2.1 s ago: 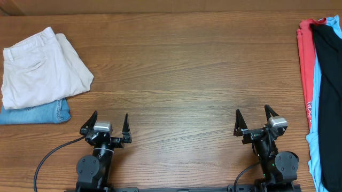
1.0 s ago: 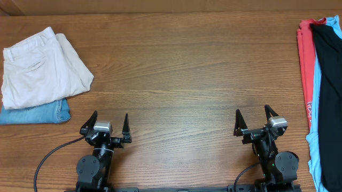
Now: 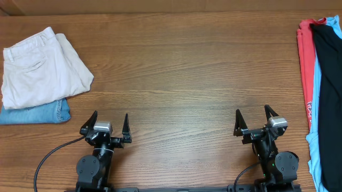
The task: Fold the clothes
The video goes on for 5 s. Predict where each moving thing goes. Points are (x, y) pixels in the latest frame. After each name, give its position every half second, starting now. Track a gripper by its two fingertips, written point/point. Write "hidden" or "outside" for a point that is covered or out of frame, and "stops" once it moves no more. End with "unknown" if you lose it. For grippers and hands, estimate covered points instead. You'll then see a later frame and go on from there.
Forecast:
black t-shirt: (331, 95) (331, 95) (331, 95) (331, 95) (331, 95) (331, 95) (331, 95) (331, 95) (331, 95) (330, 86) (287, 74)
robot's left gripper: (98, 112)/(126, 114) (100, 114)/(128, 117) (96, 105)/(126, 107) (101, 97)/(130, 98) (101, 95)/(130, 97) (102, 95)/(131, 96) (104, 93)/(132, 95) (104, 92)/(132, 94) stops
robot's right gripper: (238, 110)/(265, 106) (241, 110)/(268, 108) (252, 95)/(282, 97) (279, 65)/(306, 77) outside outside outside outside outside outside (210, 74)/(211, 74)

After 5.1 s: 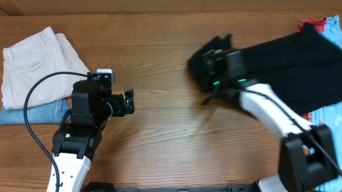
black t-shirt: (277, 71) (254, 79) (244, 77) (234, 74) (224, 72) (184, 59) (183, 59) (183, 60) (181, 63) (177, 66) (174, 70)
robot's left gripper: (104, 91)/(132, 92) (110, 86)/(134, 88) (146, 69)/(166, 73) (169, 70)/(179, 72) (147, 43)/(148, 43) (101, 57)/(122, 48) (148, 71)/(171, 69) (166, 82)/(166, 82) (142, 88)/(143, 88) (131, 101)/(131, 101) (125, 119)/(128, 119)
robot's right gripper: (193, 83)/(195, 83) (196, 79)/(205, 78) (252, 79)/(266, 82) (252, 80)/(266, 84) (253, 80)/(266, 84) (252, 80)/(267, 84) (252, 81)/(267, 85) (252, 83)/(266, 86) (250, 84)/(265, 88) (248, 91)/(263, 94) (248, 98)/(262, 103)

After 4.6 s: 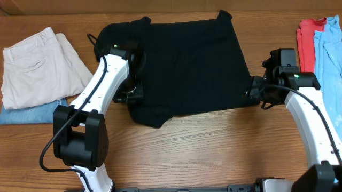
black t-shirt: (176, 66) (173, 71) (173, 71) (172, 72) (172, 72) (172, 72) (172, 72) (172, 69) (169, 66) (159, 103) (173, 101)
robot's left gripper: (129, 106)/(129, 106) (125, 119)/(128, 119) (121, 117)/(129, 116) (127, 117)/(127, 117) (119, 112)/(120, 112) (118, 112)/(118, 112) (118, 112)/(118, 112) (117, 113)/(117, 113) (81, 85)/(82, 85) (40, 94)/(41, 94) (57, 51)/(57, 51)
robot's right gripper: (247, 91)/(262, 96) (248, 98)/(262, 103) (247, 100)/(262, 106) (248, 100)/(262, 105) (246, 101)/(261, 107) (245, 103)/(259, 110) (246, 103)/(258, 109) (251, 110)/(251, 110) (282, 68)/(282, 68) (331, 70)/(331, 70) (310, 49)/(311, 49)

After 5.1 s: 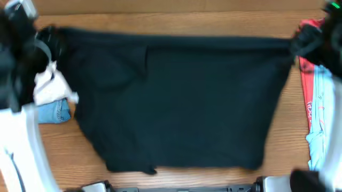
black t-shirt: (176, 98) (187, 18) (191, 46) (192, 68) (188, 75) (185, 85) (182, 77) (182, 75) stops
robot's left gripper: (64, 33)/(64, 33) outside (129, 74)/(129, 74) (119, 118)/(119, 118) (112, 124)/(112, 124) (109, 140)/(109, 140) (108, 113)/(108, 113) (111, 100)/(111, 100) (113, 93)/(113, 93) (112, 90)/(115, 88) (110, 90)/(117, 85)
robot's right gripper: (297, 40)/(298, 40) outside (274, 74)/(274, 74) (273, 106)/(273, 106) (273, 123)/(273, 123) (272, 128)/(272, 128) (273, 109)/(273, 109) (268, 104)/(268, 104) (264, 91)/(265, 91) (262, 89)/(263, 90) (255, 89)/(260, 92)

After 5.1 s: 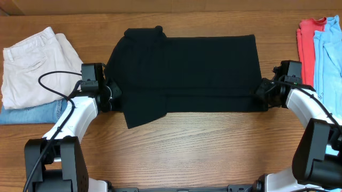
robot's left gripper: (110, 92)/(117, 87) (109, 101)/(120, 94) (114, 103)/(126, 96) (115, 110)/(127, 103) (119, 109)/(128, 104) (126, 109)/(130, 107) (131, 111)/(132, 110) (129, 82)/(129, 82) (117, 84)/(128, 79) (113, 99)/(125, 93) (113, 103)/(124, 97)
robot's right gripper: (256, 91)/(263, 94) (261, 94)/(271, 100) (260, 95)/(272, 101) (259, 98)/(271, 104) (259, 98)/(271, 104) (259, 99)/(271, 105) (259, 99)/(271, 105) (259, 99)/(271, 105) (259, 99)/(271, 105) (261, 96)/(269, 101) (259, 92)/(268, 97)

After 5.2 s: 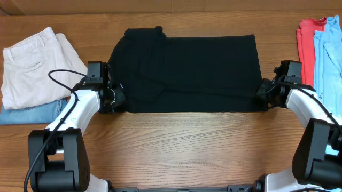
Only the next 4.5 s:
robot's left gripper: (113, 102)/(125, 96) (113, 102)/(125, 96) (113, 102)/(124, 96) (113, 102)/(124, 96) (113, 102)/(124, 96) (113, 102)/(124, 96) (113, 102)/(124, 96) (118, 98)/(119, 98) (120, 103)/(120, 103) (120, 103)/(120, 103)
robot's right gripper: (258, 91)/(265, 95) (259, 95)/(261, 96) (259, 94)/(260, 95) (259, 94)/(261, 96) (259, 98)/(261, 98) (264, 76)/(269, 78) (256, 90)/(262, 93) (249, 89)/(255, 92) (245, 89)/(252, 92) (248, 93)/(251, 94)

